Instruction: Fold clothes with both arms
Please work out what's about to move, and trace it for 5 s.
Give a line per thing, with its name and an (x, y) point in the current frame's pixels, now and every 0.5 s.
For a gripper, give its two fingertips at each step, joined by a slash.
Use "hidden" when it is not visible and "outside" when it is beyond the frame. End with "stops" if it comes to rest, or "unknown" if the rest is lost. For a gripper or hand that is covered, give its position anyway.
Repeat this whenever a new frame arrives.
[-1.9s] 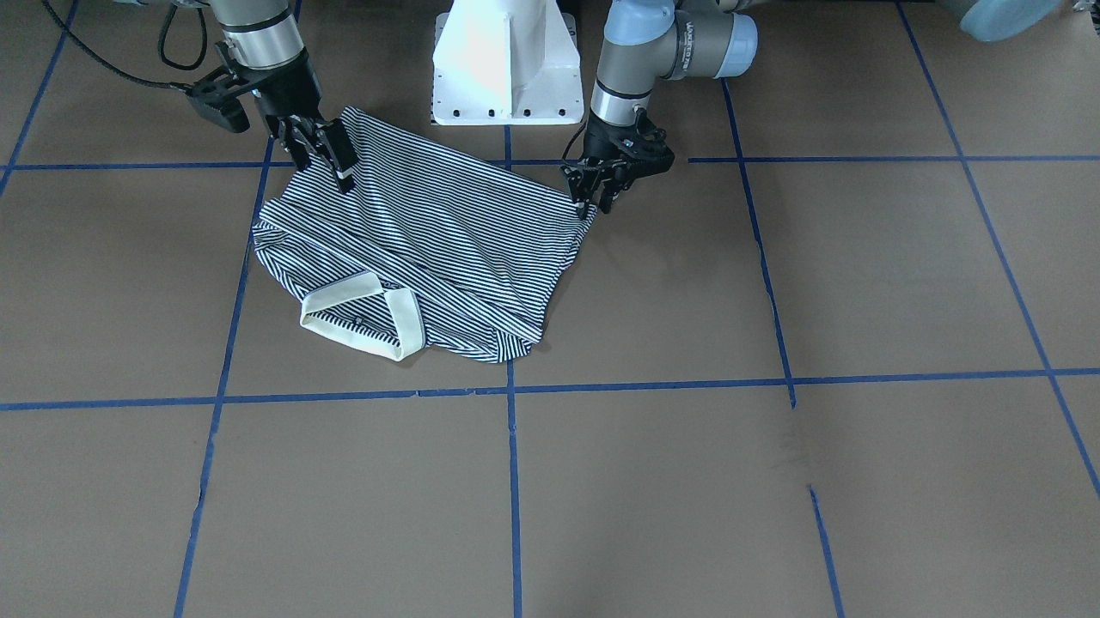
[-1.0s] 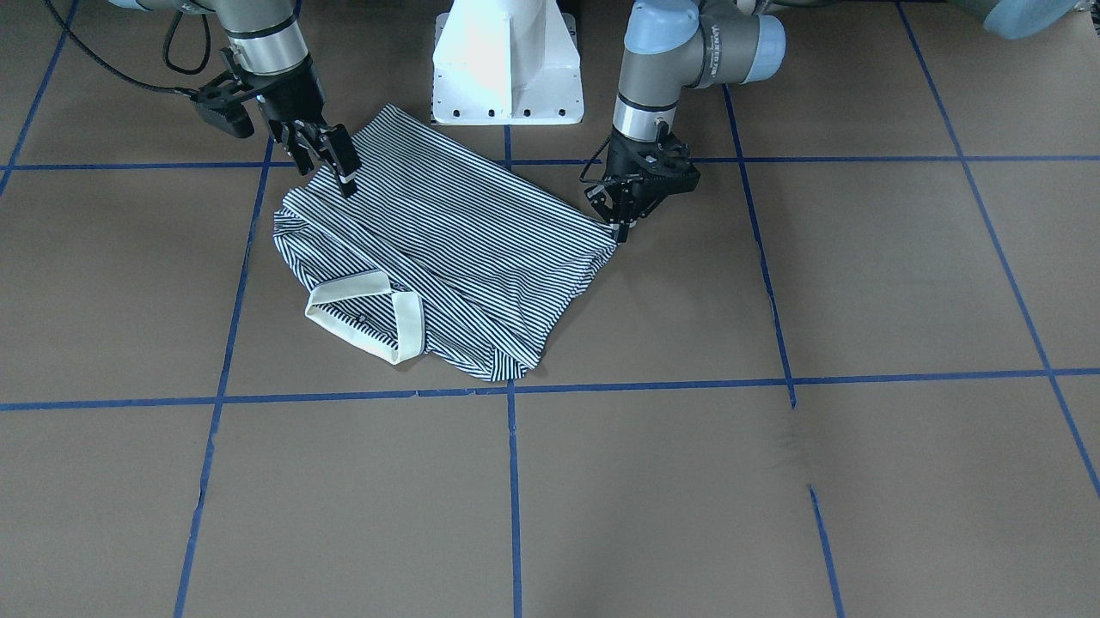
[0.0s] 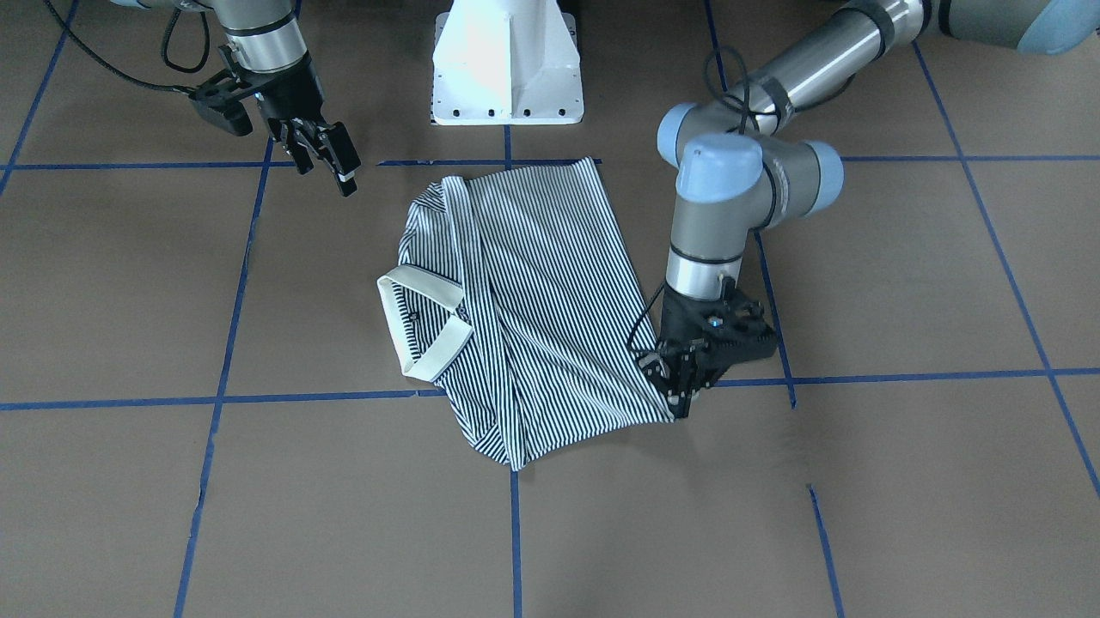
striped shirt with white collar: (524, 318) (539, 335) (553, 353) (560, 362) stops
robot's left gripper: (687, 499)/(685, 499) (737, 421)/(714, 422) (755, 383)/(729, 383) (755, 381)/(727, 381) (743, 375)/(716, 375) (743, 372)/(715, 373) (740, 370)/(713, 371) (738, 368)/(711, 369) (737, 366)/(709, 367) (742, 361)/(715, 362) (741, 356)/(714, 356)
robot's right gripper: (354, 192)/(314, 172) (426, 208)/(378, 192) (506, 220)/(447, 217) (540, 220)/(483, 229) (542, 220)/(487, 228) (533, 214)/(478, 221) (502, 212)/(448, 219) (442, 200)/(386, 208) (478, 218)/(421, 228) (516, 258)/(460, 267) (501, 274)/(443, 282)

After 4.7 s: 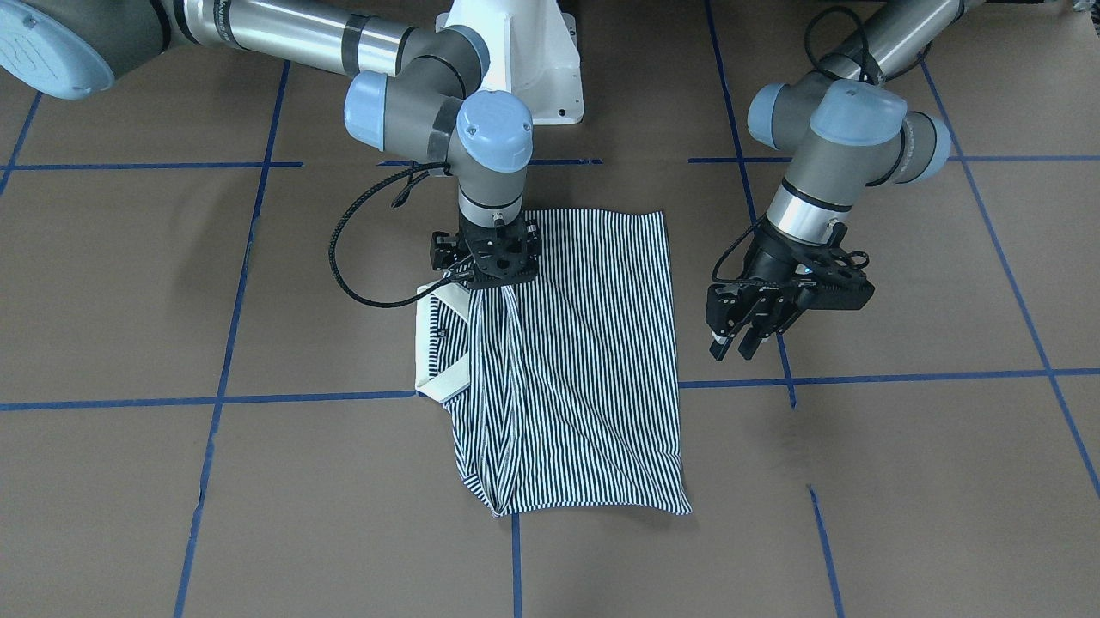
robot's left gripper: (742, 360)/(715, 360) (741, 352)/(713, 352) (740, 350)/(712, 349) (739, 347)/(711, 347) (739, 346)/(710, 346) (739, 341)/(709, 340) (734, 334)/(704, 333) (713, 313)/(683, 312) (697, 303)/(668, 302) stops
robot's right gripper: (513, 266)/(457, 274) (471, 280)/(413, 286) (440, 262)/(378, 266) (487, 303)/(425, 300) (503, 379)/(439, 374) (468, 424)/(403, 419) (484, 385)/(419, 376) (494, 283)/(445, 267) (490, 251)/(457, 234) (498, 231)/(469, 215) (497, 223)/(470, 208)

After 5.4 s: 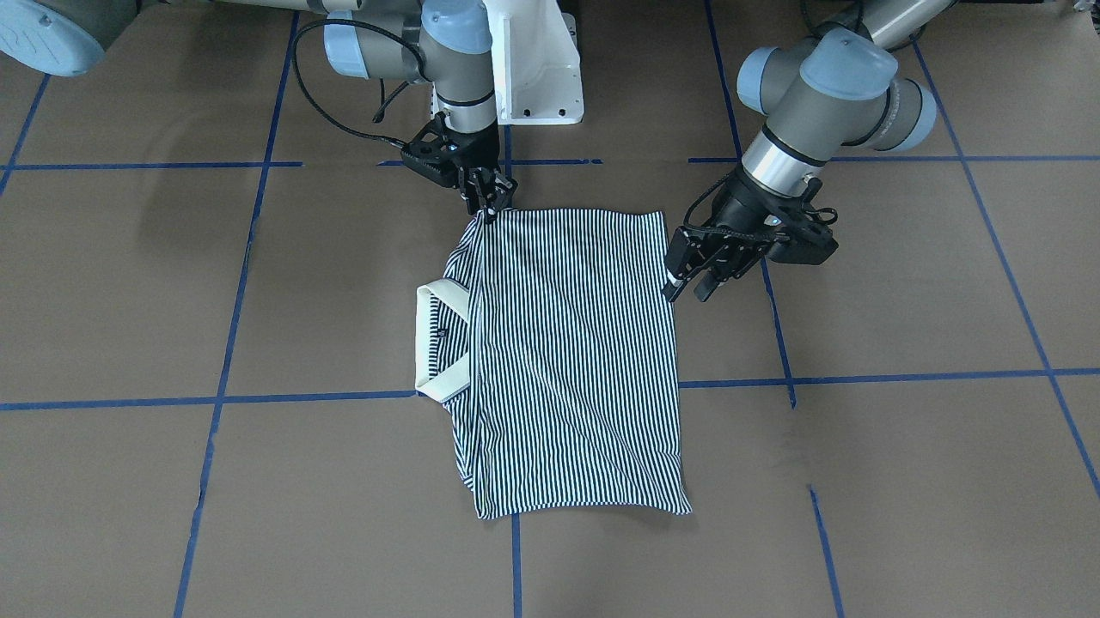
striped shirt with white collar: (560, 362) (560, 362) (560, 362) (560, 362) (560, 362) (560, 362) (560, 362) (560, 361) (558, 358) (549, 345) (545, 340)
robot's left gripper: (697, 301)/(667, 301) (697, 301)/(667, 300) (696, 300)/(666, 299) (696, 299)/(665, 298) (696, 299)/(665, 298) (698, 298)/(667, 298) (704, 292)/(674, 291) (706, 288)/(676, 287) (696, 277)/(666, 276) (639, 237)/(613, 238) (638, 206)/(614, 211)
robot's right gripper: (493, 221)/(474, 210) (488, 212)/(487, 211) (484, 211)/(483, 211) (484, 226)/(470, 218) (488, 224)/(468, 214) (488, 222)/(470, 213) (485, 221)/(474, 214) (481, 219)/(481, 218) (473, 209)/(472, 208) (454, 192)/(454, 192) (453, 190)/(453, 189)

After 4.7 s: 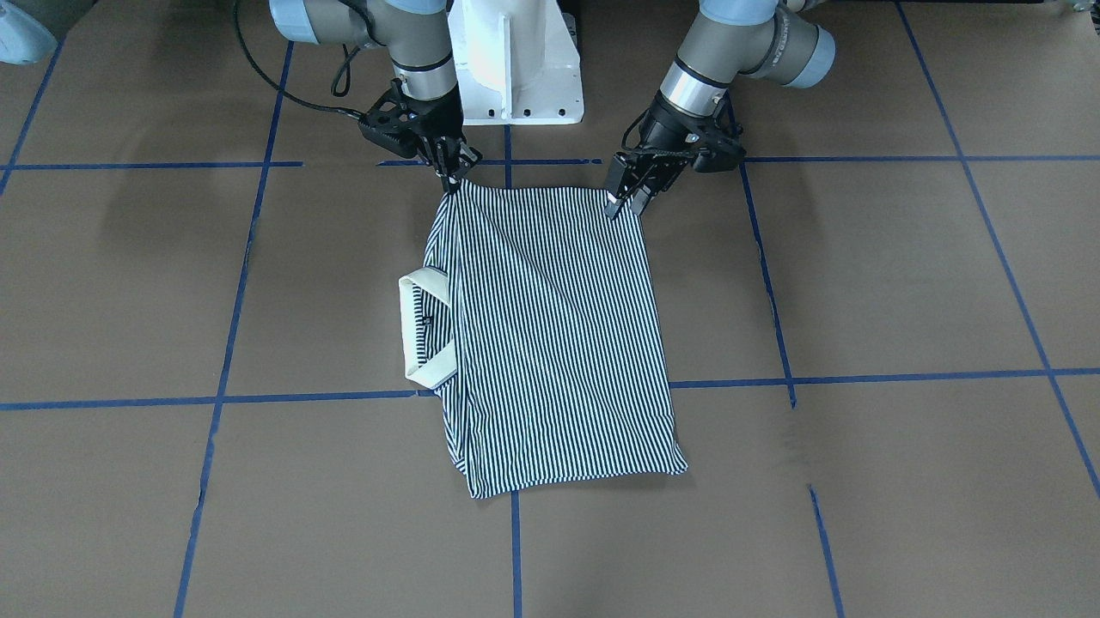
striped shirt with white collar: (545, 340) (545, 340) (545, 340) (544, 336) (542, 327) (529, 289) (520, 264) (525, 285) (531, 307) (528, 319) (521, 326)
robot's left gripper: (633, 218)/(609, 221) (638, 201)/(615, 206) (634, 195)/(614, 200) (628, 195)/(617, 198) (618, 190)/(617, 190) (590, 135)/(590, 135) (584, 93)/(584, 94) (613, 154)/(612, 154) (635, 232)/(634, 232) (669, 371)/(664, 373) (716, 400)/(692, 406)
robot's right gripper: (453, 190)/(453, 190) (453, 190)/(453, 189) (455, 188)/(454, 188) (455, 188)/(455, 187) (454, 187)/(453, 186) (439, 142)/(439, 142) (429, 116)/(428, 116) (439, 196)/(439, 195) (452, 294)/(451, 293) (459, 410)/(451, 404) (426, 477)/(371, 448)

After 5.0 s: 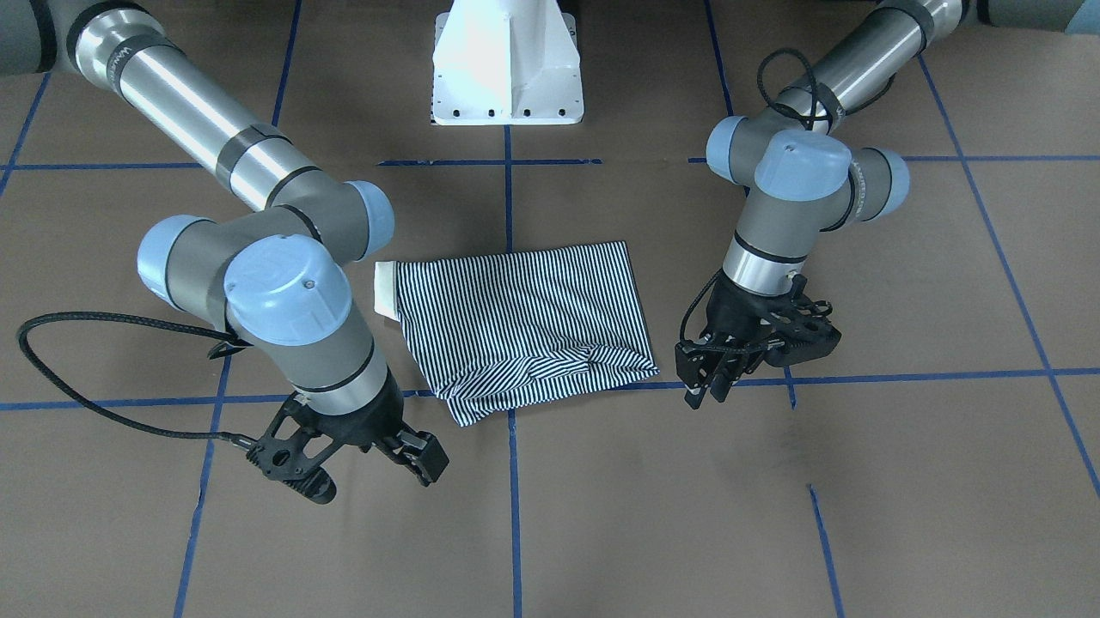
robot's left gripper: (716, 400)/(692, 406) (797, 354)/(770, 352) (1041, 330)/(1007, 319) outside outside outside outside outside outside stops
robot's right gripper: (425, 477)/(370, 448) (253, 468)/(189, 450) outside outside outside outside outside outside outside outside outside

